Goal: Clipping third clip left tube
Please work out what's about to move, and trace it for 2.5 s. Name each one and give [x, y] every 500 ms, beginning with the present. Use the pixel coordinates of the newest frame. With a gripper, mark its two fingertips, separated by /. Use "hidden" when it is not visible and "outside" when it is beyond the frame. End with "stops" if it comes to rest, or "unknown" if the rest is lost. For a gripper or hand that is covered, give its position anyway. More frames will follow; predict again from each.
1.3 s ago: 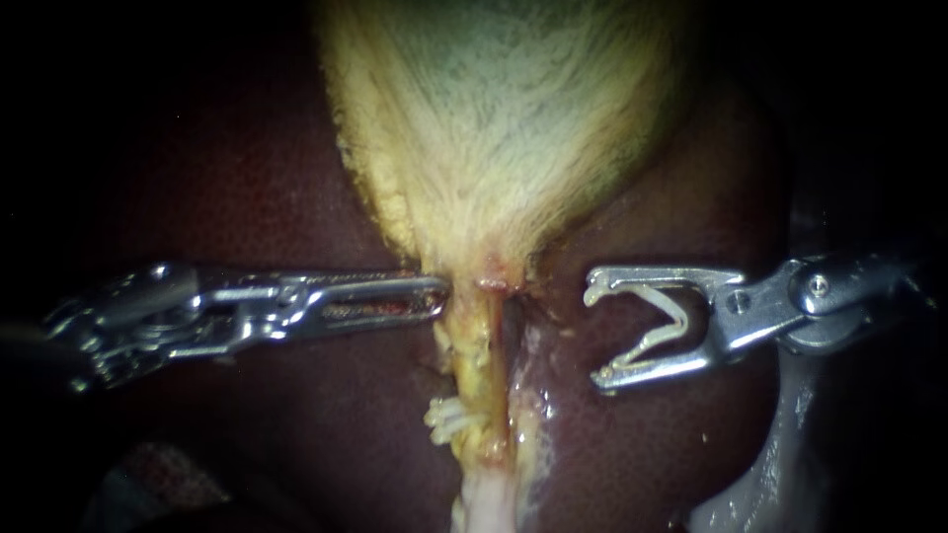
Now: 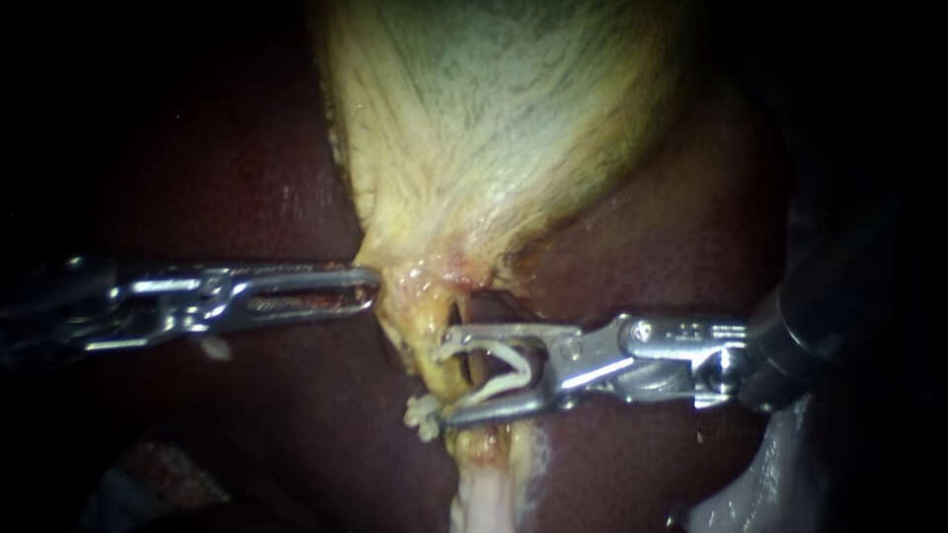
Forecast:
white plastic clip: [484, 372] [461, 390] [439, 408] [436, 394] [432, 380] [422, 366]
left gripper: [379, 281]/[375, 298] [385, 286]/[379, 306] [390, 291]/[384, 314] [392, 293]/[386, 317] [396, 294]/[390, 317] [399, 296]/[393, 318]
right gripper: [443, 333]/[443, 422] [422, 353]/[420, 438] [401, 372]/[397, 454] [397, 358]/[394, 440] [390, 347]/[385, 421] [382, 352]/[377, 388]

